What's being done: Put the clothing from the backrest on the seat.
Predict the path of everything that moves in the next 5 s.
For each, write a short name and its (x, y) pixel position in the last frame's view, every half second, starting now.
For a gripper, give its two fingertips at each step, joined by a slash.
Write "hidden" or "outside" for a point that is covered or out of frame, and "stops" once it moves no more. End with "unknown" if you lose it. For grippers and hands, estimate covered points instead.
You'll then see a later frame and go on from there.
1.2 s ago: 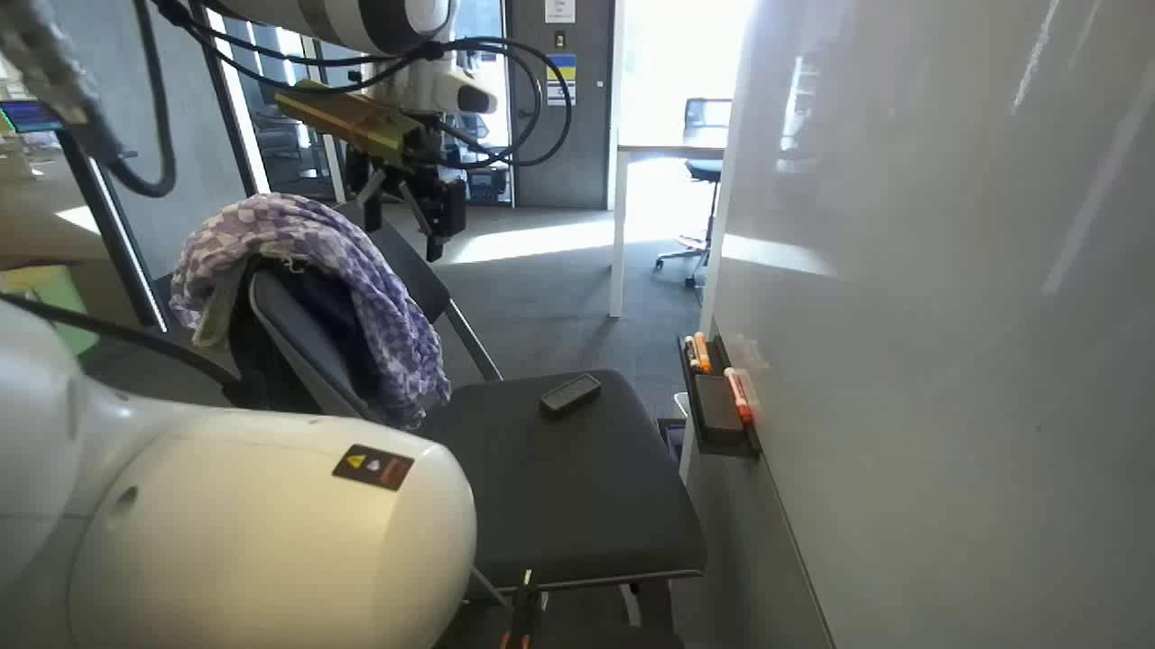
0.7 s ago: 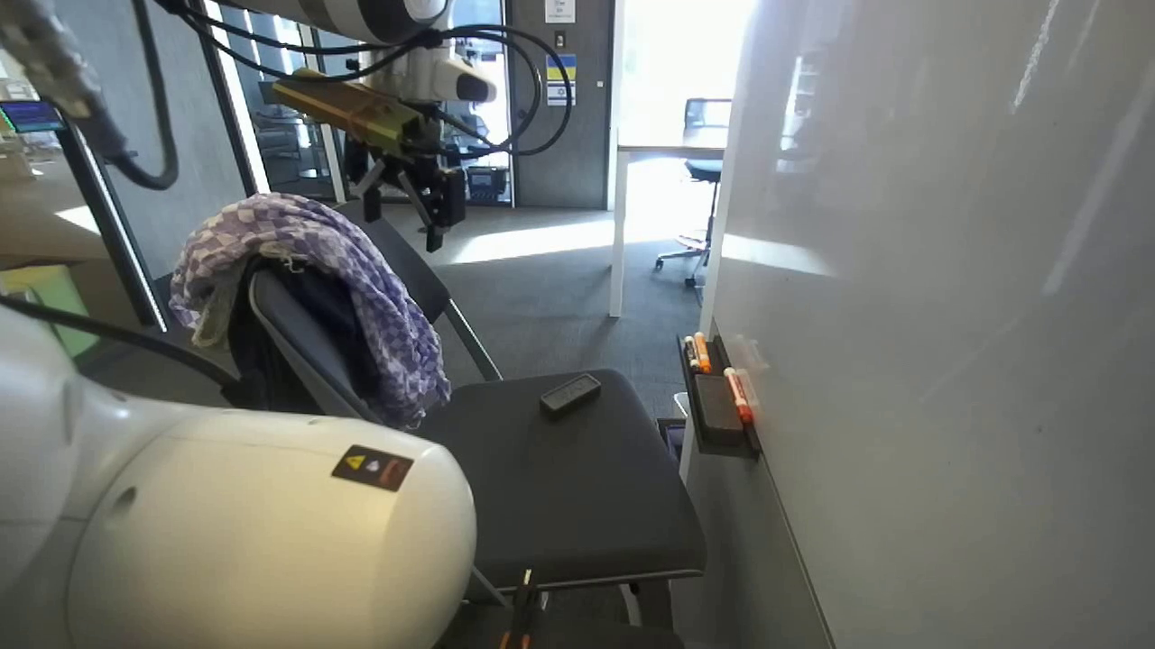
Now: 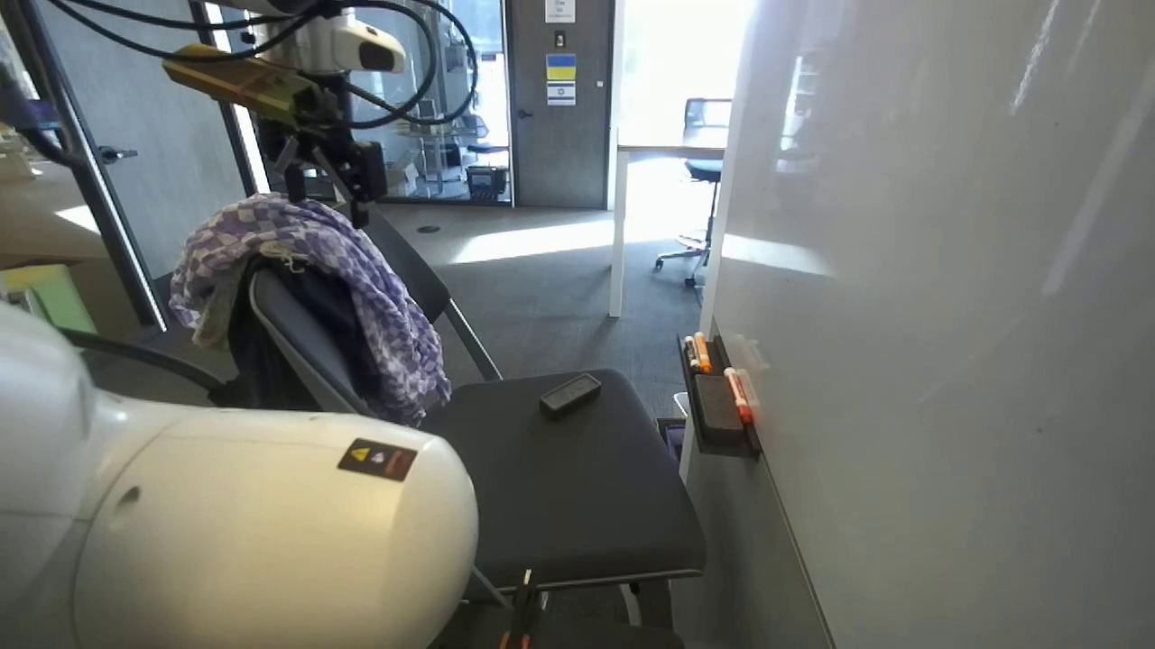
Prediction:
purple patterned cloth: (328, 290) (330, 296) (332, 302) (333, 290) (370, 231) (407, 172) (443, 132) (472, 217) (502, 301) (522, 362) (530, 397)
dark navy garment: (301, 335) (303, 337) (306, 338) (303, 325) (326, 257) (348, 189) (374, 143) (416, 243) (458, 343) (484, 411) (494, 442)
gripper: (363, 226)/(304, 203) (322, 244)/(265, 223) (309, 260)/(261, 242) (297, 239)/(275, 231) (283, 202)/(263, 195) (330, 98)/(311, 97) outside outside (469, 181)/(452, 181) (501, 302)/(485, 301) (519, 372)/(504, 368)

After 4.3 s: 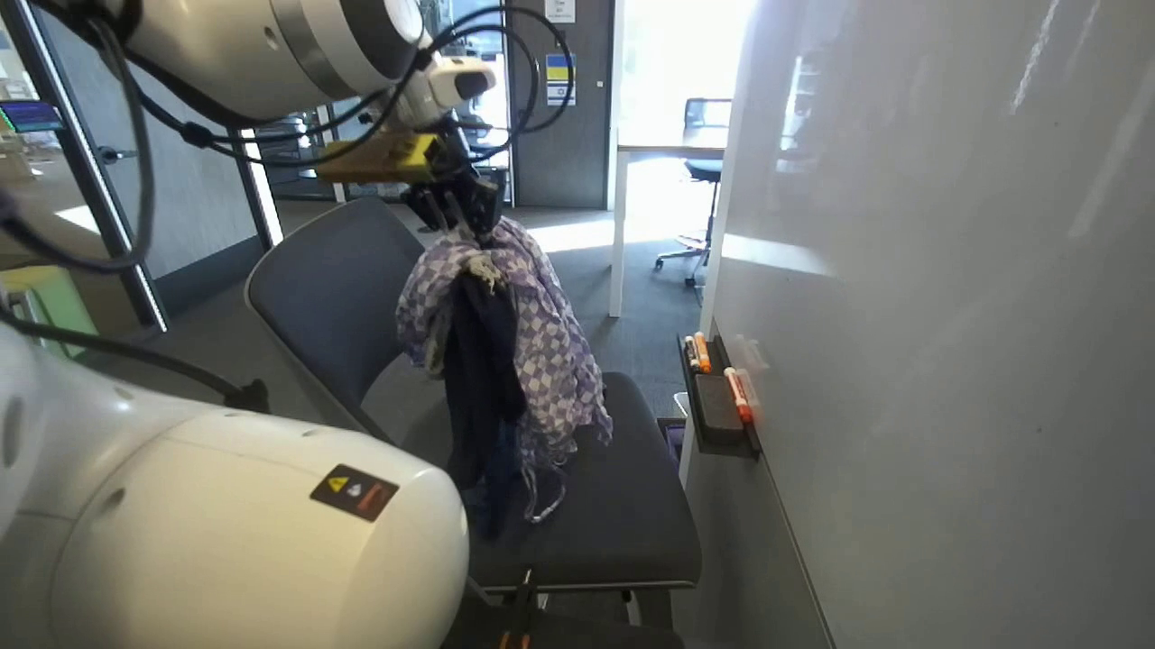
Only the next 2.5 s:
purple patterned cloth: (518, 346) (526, 381) (534, 415) (539, 438) stops
dark navy garment: (480, 397) (490, 428) (499, 459) (505, 479) stops
gripper: (489, 253)/(472, 253) (511, 344)/(496, 342) (517, 394)/(503, 388) (503, 416)/(490, 408) (500, 412)/(471, 394) (482, 337)/(427, 322)

